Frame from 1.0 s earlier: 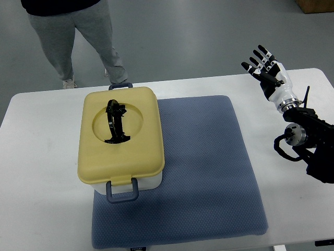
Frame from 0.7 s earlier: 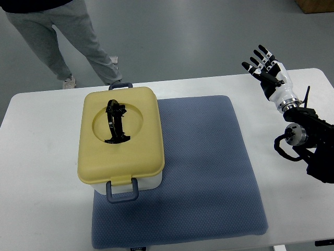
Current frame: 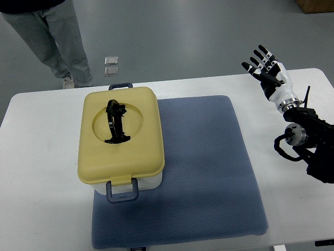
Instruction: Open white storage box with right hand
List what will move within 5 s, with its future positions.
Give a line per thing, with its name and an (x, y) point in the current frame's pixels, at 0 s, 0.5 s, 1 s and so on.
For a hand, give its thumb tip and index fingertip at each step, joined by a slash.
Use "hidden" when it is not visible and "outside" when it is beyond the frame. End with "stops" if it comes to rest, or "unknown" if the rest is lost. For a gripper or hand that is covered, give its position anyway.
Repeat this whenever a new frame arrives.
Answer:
yellow lid with black handle: (121, 134) (121, 134) (121, 134) (121, 134) (121, 134) (121, 134) (121, 134) (121, 134) (121, 135) (122, 134) (127, 120)
white and black robot hand: (243, 64)/(259, 47) (217, 57)/(215, 26) (191, 51)/(171, 5) (143, 70)/(88, 36) (129, 123)/(73, 114) (136, 118)/(90, 117) (127, 122)/(88, 125) (123, 121)/(98, 125) (122, 118)/(107, 123) (123, 116)/(110, 122) (130, 99)/(115, 103)

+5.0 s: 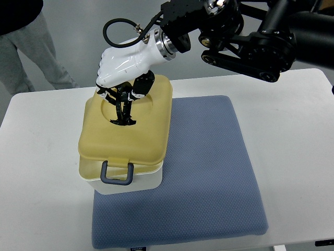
yellow lid with black handle: (127, 120) (164, 94) (196, 82) (212, 89) (211, 112) (204, 126) (204, 128) stops
white and black robot hand: (129, 99)/(115, 104) (169, 73)/(155, 74) (203, 62)/(190, 61) (219, 70)/(207, 68) (219, 94)/(207, 93) (213, 110)/(198, 107) (212, 113)/(189, 108) (214, 109)/(193, 99) (222, 91)/(214, 76) (229, 73)/(235, 53) (234, 63)/(248, 40)

